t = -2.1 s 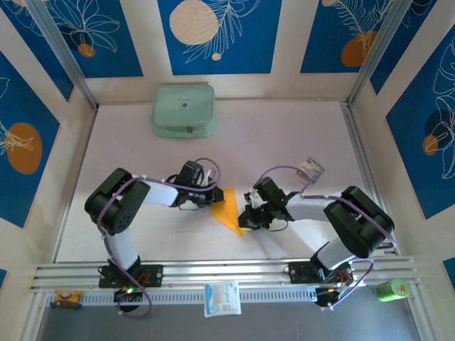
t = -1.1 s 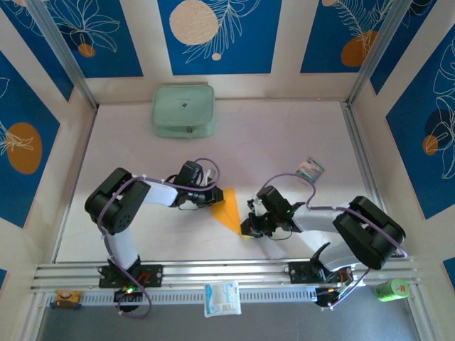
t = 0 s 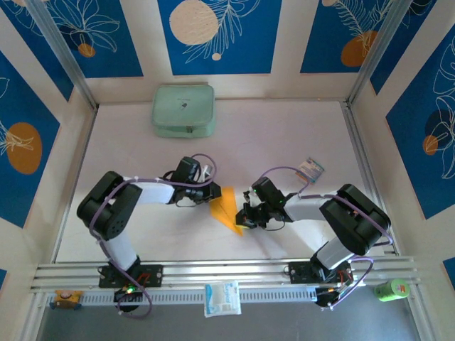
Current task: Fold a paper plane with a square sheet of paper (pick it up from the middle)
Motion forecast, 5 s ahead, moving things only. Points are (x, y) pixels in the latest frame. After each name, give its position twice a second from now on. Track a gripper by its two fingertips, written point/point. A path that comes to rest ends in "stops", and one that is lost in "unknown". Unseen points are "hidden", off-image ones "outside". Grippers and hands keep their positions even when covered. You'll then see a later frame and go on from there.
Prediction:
robot's left gripper: (221, 195)/(222, 195) (230, 208)/(230, 208) (222, 199)/(222, 199) (211, 189)/(211, 189) (205, 182)/(206, 182) (224, 200)/(225, 200) stops
robot's right gripper: (236, 224)/(236, 224) (236, 224)/(236, 224) (236, 223)/(236, 223) (236, 223)/(236, 223) (237, 223)/(238, 223) (237, 218)/(240, 219) (247, 230)/(253, 233) (246, 232)/(252, 235) stops

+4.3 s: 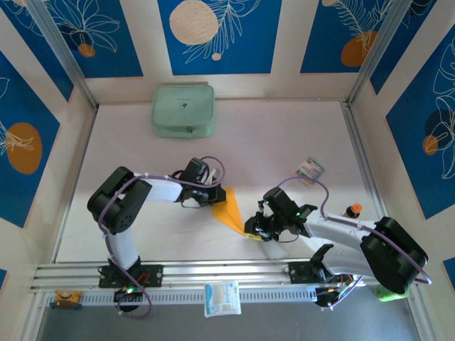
orange folded paper: (226, 208) (226, 208) (226, 208) (226, 208) (226, 208) (226, 207) (233, 199) (244, 186) (255, 174) (242, 184) (233, 193)
robot's left gripper: (226, 200)/(226, 200) (226, 199)/(226, 199) (226, 199)/(226, 199) (226, 199)/(226, 199) (226, 199)/(226, 199) (226, 198)/(226, 198) (217, 184)/(222, 183) (202, 180)/(207, 179) (176, 180)/(189, 178) (155, 178)/(173, 175) (159, 180)/(176, 177)
robot's right gripper: (245, 232)/(251, 235) (244, 234)/(250, 237) (243, 234)/(248, 236) (240, 228)/(245, 231) (237, 222)/(242, 224) (239, 222)/(241, 223) (245, 218)/(245, 219) (259, 207)/(259, 207) (268, 196)/(268, 196) (251, 203)/(251, 203) (227, 216)/(233, 212)

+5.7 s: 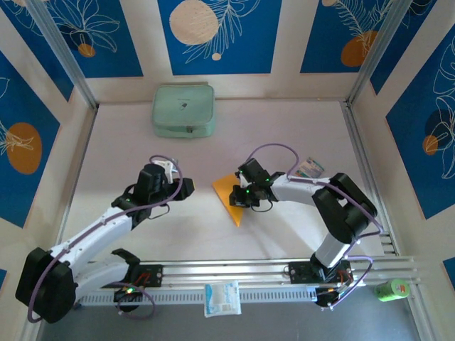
orange folded paper: (231, 197) (232, 200) (232, 205) stops
robot's left gripper: (186, 184)/(192, 183) (191, 186)/(197, 185) (207, 191)/(209, 190) (229, 190)/(230, 190) (228, 197)/(228, 197) (228, 196)/(228, 196) (228, 196)/(228, 196) (228, 196)/(228, 196) (228, 196)/(229, 196) (228, 192)/(230, 191) (228, 200)/(229, 200)
robot's right gripper: (232, 203)/(233, 203) (233, 206)/(234, 207) (235, 206)/(237, 208) (251, 206)/(254, 208) (247, 205)/(252, 208) (246, 204)/(251, 208) (243, 200)/(248, 204) (242, 200)/(246, 204) (243, 201)/(245, 203) (246, 202)/(247, 203) (246, 203)/(248, 205)

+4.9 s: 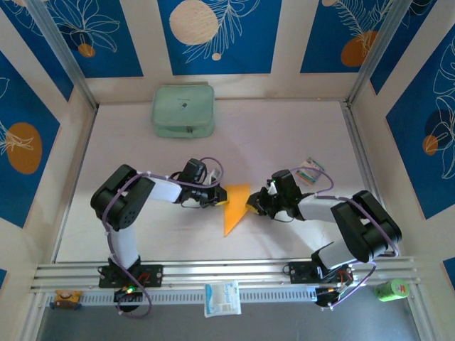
robot's left gripper: (228, 200)/(229, 200) (229, 201)/(229, 201) (229, 201)/(229, 201) (229, 201)/(229, 200) (229, 198)/(235, 199) (231, 217)/(239, 224) (230, 215)/(236, 221) stops

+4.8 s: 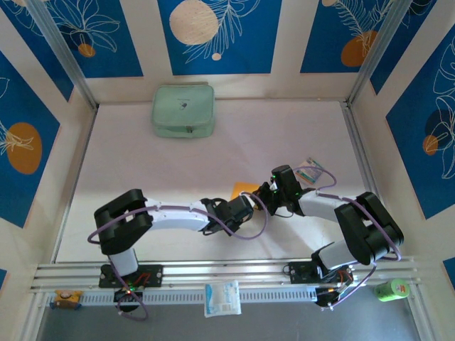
robot's right gripper: (250, 200)/(250, 200) (250, 200)/(250, 200) (250, 200)/(250, 200) (250, 200)/(250, 200) (256, 194)/(260, 199) (266, 195)/(271, 202) (266, 199)/(271, 206) (258, 198)/(262, 201) (251, 202)/(254, 204) (244, 199)/(246, 200) (241, 197)/(242, 198)

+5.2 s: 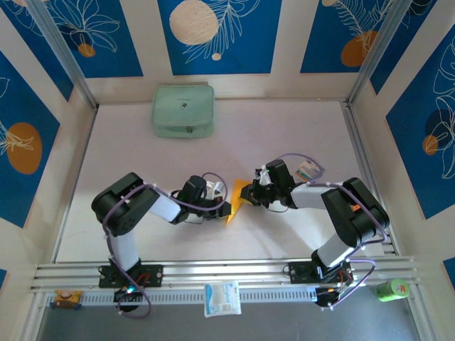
orange folded paper: (240, 198) (239, 198) (237, 197) (236, 196) (234, 196) (232, 198) (231, 199) stops
robot's left gripper: (233, 212)/(233, 212) (233, 211)/(233, 211) (232, 211)/(232, 211) (231, 211)/(231, 211) (231, 211)/(231, 211) (228, 214)/(228, 214) (227, 213)/(227, 213) (226, 213)/(226, 213) (223, 216)/(225, 215) (223, 220)/(224, 220) (223, 224)/(223, 224)
robot's right gripper: (240, 196)/(241, 197) (238, 196)/(239, 197) (237, 197)/(238, 198) (237, 196)/(238, 197) (238, 192)/(239, 192) (234, 196)/(235, 197) (229, 195)/(230, 196) stops

